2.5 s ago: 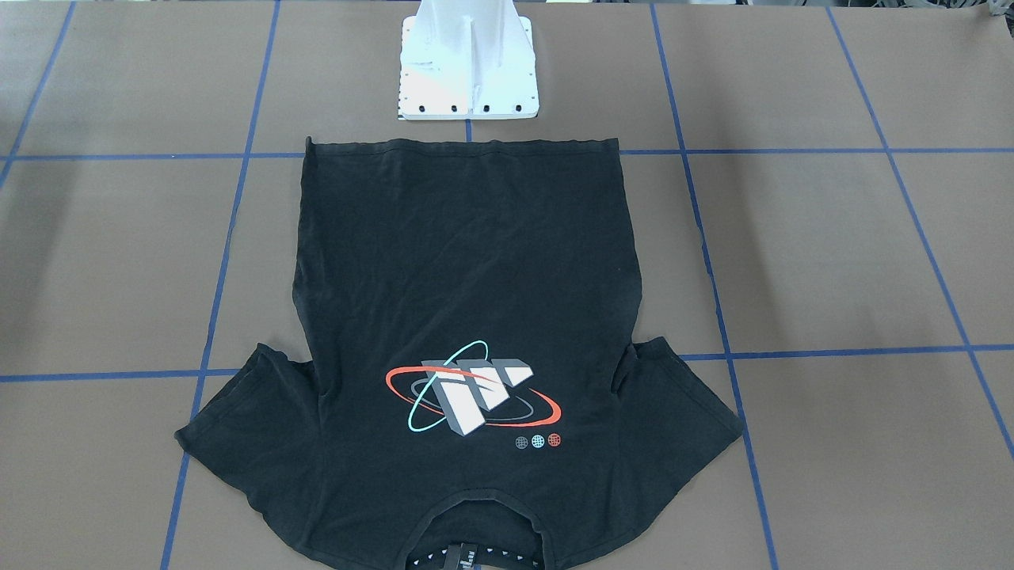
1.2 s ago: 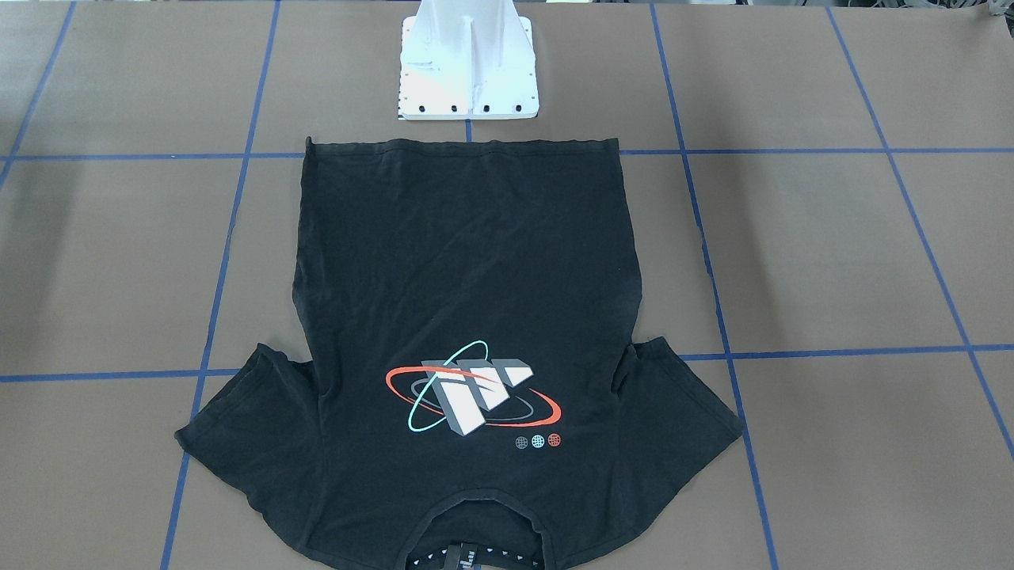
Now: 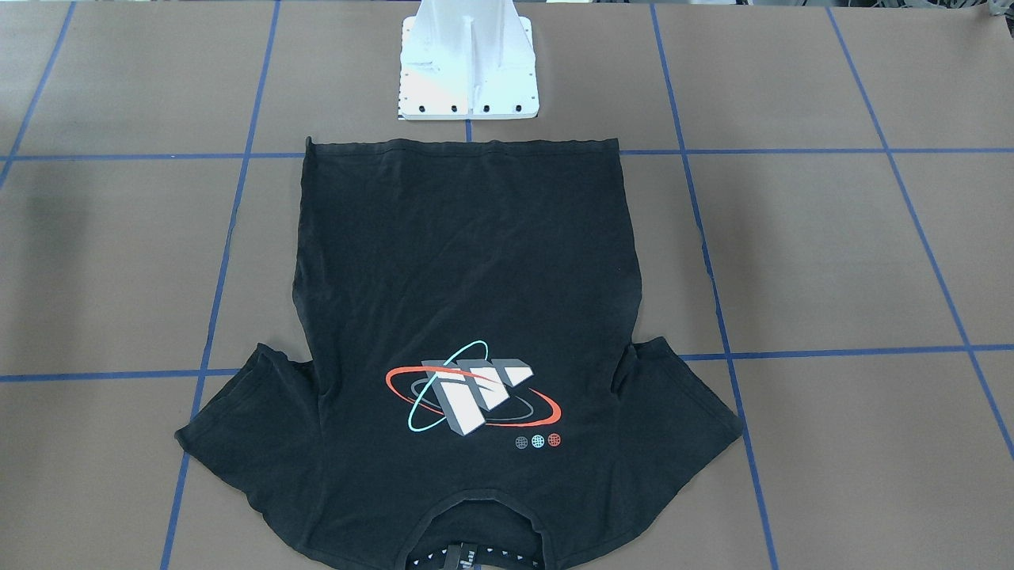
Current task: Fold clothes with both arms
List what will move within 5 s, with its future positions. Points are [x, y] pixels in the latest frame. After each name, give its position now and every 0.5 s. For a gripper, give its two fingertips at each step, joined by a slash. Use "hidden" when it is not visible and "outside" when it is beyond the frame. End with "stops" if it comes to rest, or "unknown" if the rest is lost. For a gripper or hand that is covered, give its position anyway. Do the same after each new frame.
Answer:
robot's left gripper: outside outside outside outside/[1009, 319] outside/[1006, 320] outside/[1006, 320] outside/[1006, 320] outside/[1006, 320] outside/[1004, 321] outside/[1003, 322] outside/[992, 339]
robot's right gripper: outside [42, 338]/outside [176, 407]/[103, 426] [201, 432]/[134, 451] [202, 434]/[158, 446] [199, 435]/[171, 443] [188, 439]/[187, 439] [228, 440]/[228, 440] [346, 425]/[345, 425] [406, 413]/[406, 413] [445, 396]/[405, 397]

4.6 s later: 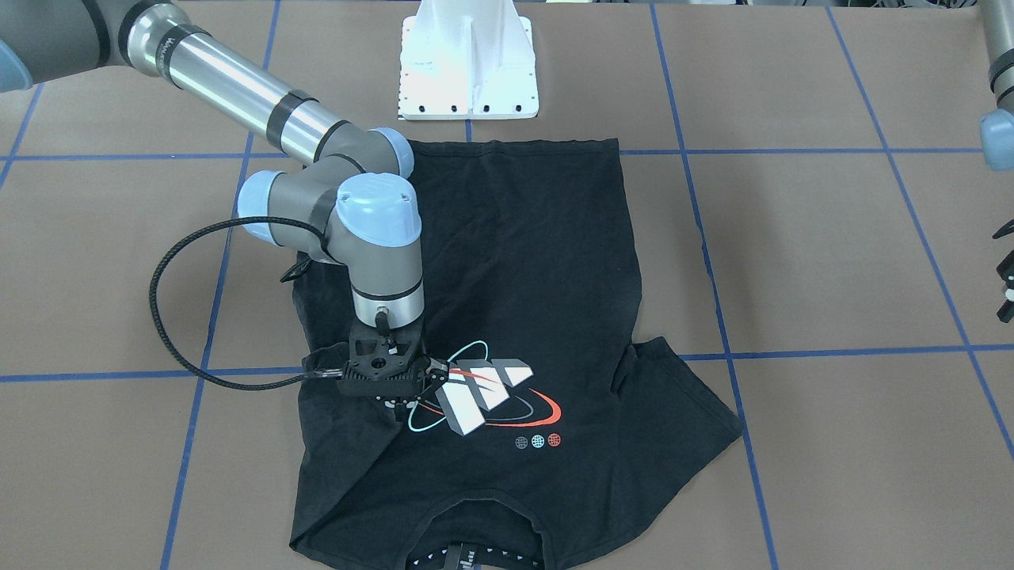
robot's left gripper: outside/[1003, 323] outside/[985, 345] [942, 429]/[873, 412] [827, 434]/[773, 432] [773, 424]/[729, 425] [756, 423]/[722, 422] [750, 428]/[721, 427] [756, 432]/[728, 431] [749, 433]/[725, 431] [745, 430]/[723, 429] [739, 429]/[730, 429]
robot's right gripper: [410, 411]/[409, 411] [448, 392]/[400, 395] [372, 356]/[302, 361] [221, 352]/[144, 365] [148, 348]/[71, 367] stops

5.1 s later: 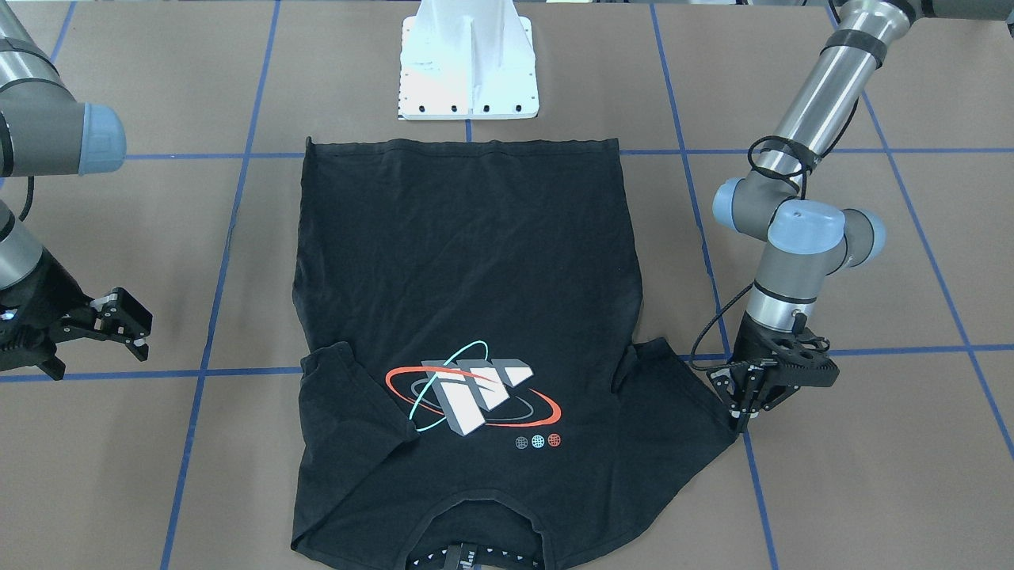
robot's left gripper: [735, 429]/[735, 429] [723, 436]/[723, 436] [666, 451]/[666, 451] [588, 432]/[587, 432] [561, 419]/[561, 419] [567, 422]/[566, 422] [589, 403]/[546, 406] [635, 320]/[575, 309] [647, 232]/[595, 216] [646, 174]/[600, 166] [636, 146]/[594, 142]
robot's right gripper: [145, 355]/[68, 372] [146, 355]/[69, 373] [147, 355]/[69, 373] [147, 356]/[70, 373] [148, 356]/[71, 373] [155, 355]/[78, 372] [193, 345]/[119, 358] [300, 275]/[236, 283] [333, 186]/[277, 192] [329, 155]/[276, 160] [329, 150]/[276, 156]

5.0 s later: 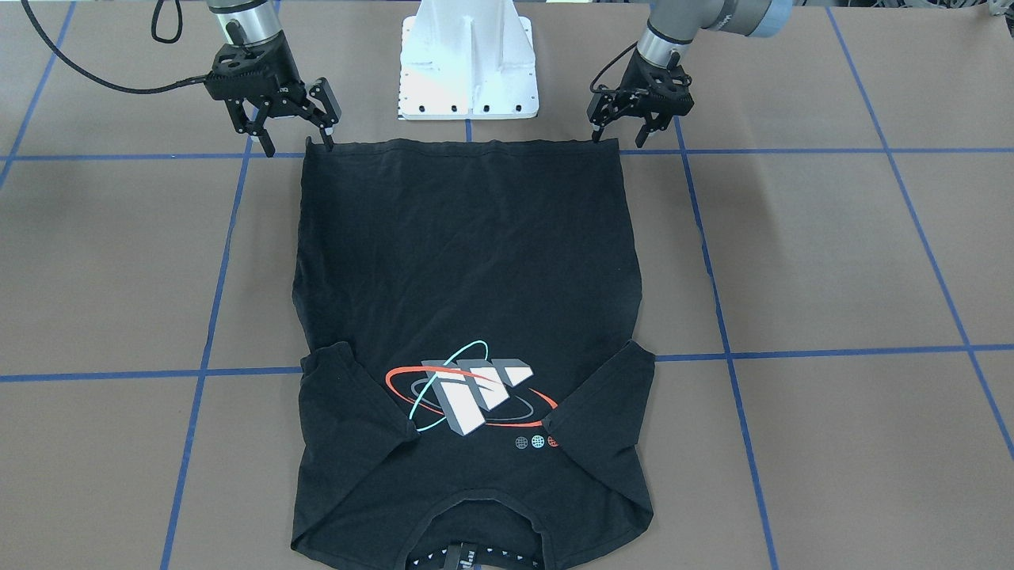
black printed T-shirt: [469, 355] [469, 355] [469, 355] [469, 355] [469, 355] [469, 355] [469, 355] [469, 355] [469, 355] [469, 355] [472, 329]
robot's left gripper: [636, 147]/[595, 142] [616, 146]/[597, 144] [612, 146]/[603, 145] [609, 146]/[608, 146] [607, 147]/[606, 147] [610, 151]/[609, 151] [612, 153]/[611, 153] [611, 152]/[610, 152] stops
robot's right gripper: [329, 150]/[276, 156] [330, 150]/[276, 156] [329, 150]/[276, 156] [322, 151]/[268, 156] [315, 150]/[263, 154] [322, 147]/[277, 149] [323, 139]/[293, 140] [315, 140]/[298, 141] [316, 139]/[301, 140] [315, 139]/[304, 140] [311, 140]/[311, 140]

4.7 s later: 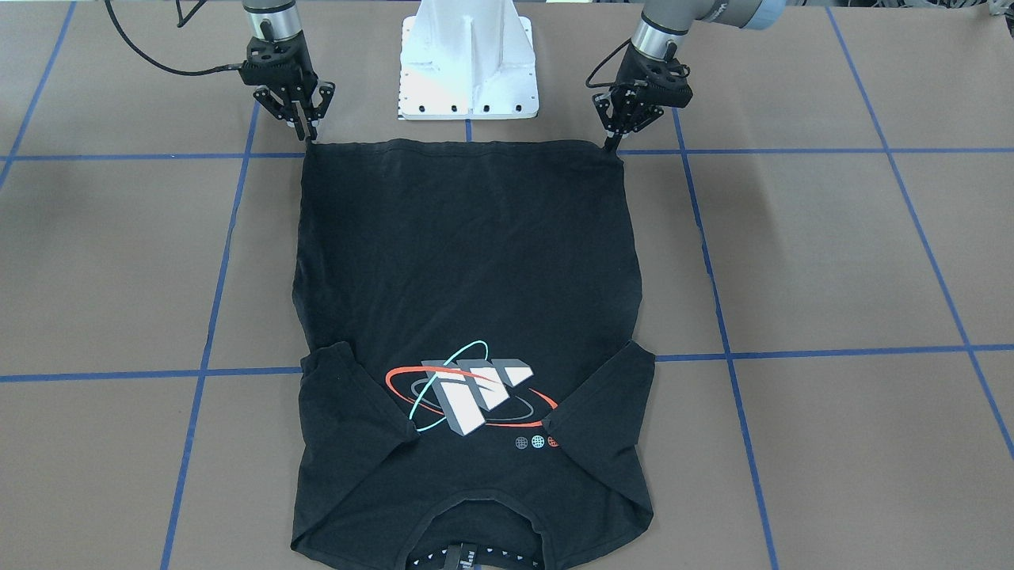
black printed T-shirt: [469, 355] [474, 312] [479, 270] [479, 241] [481, 273] [483, 304] [481, 315] [480, 325] stops
robot's left gripper: [609, 150]/[608, 150] [606, 126]/[605, 126] [605, 36]/[604, 36] [608, 22]/[607, 22] [629, 144]/[628, 144] [665, 205]/[663, 204] [670, 281]/[669, 281] [673, 348]/[672, 348] [671, 382]/[669, 382] [661, 384]/[659, 384] [661, 370]/[637, 368]
robot's right gripper: [314, 139]/[306, 140] [314, 134]/[314, 134] [320, 47]/[320, 47] [313, 2]/[313, 2] [348, 107]/[348, 107] [301, 164]/[301, 164] [265, 228]/[265, 228] [249, 287]/[249, 287] [264, 340]/[264, 340] [266, 361]/[266, 361] [271, 367]/[265, 365]

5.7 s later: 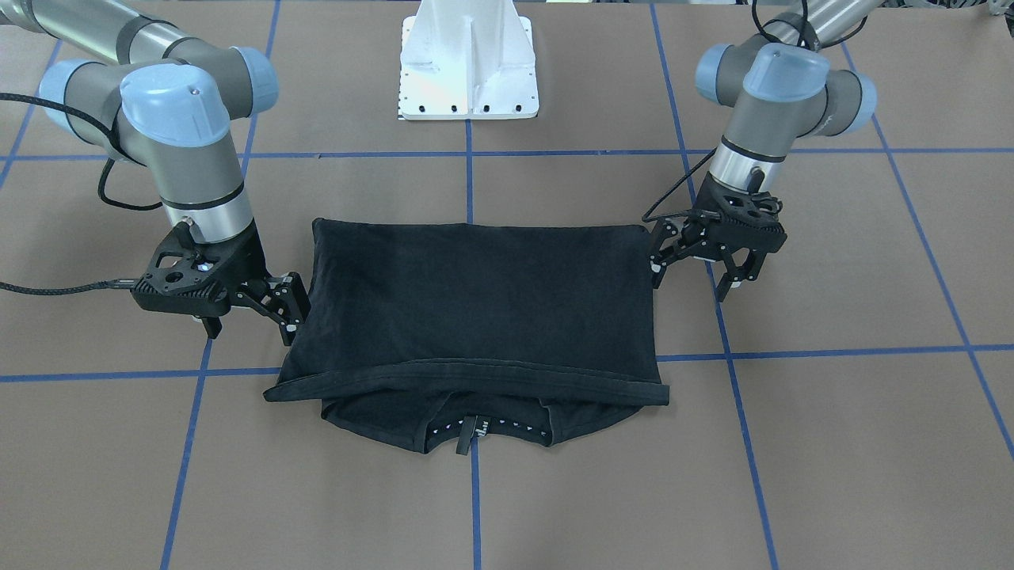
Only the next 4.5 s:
black printed T-shirt: [480, 326] [480, 326] [480, 326] [484, 328] [515, 338] [586, 360] [610, 380] [617, 398] [621, 407] [621, 407]
robot's left gripper: [714, 300]/[656, 288] [684, 266]/[633, 255] [653, 246]/[612, 238] [630, 242]/[620, 240] [670, 267]/[669, 267] [773, 366]/[771, 366] [802, 475]/[800, 475] [851, 487]/[819, 481] [891, 457]/[819, 439] [892, 455]/[820, 438]
robot's right gripper: [287, 341]/[223, 335] [289, 335]/[221, 329] [289, 335]/[221, 329] [290, 334]/[222, 329] [295, 332]/[228, 327] [311, 324]/[245, 320] [323, 319]/[257, 316] [370, 314]/[307, 310] [459, 313]/[402, 303] [478, 320]/[429, 312]

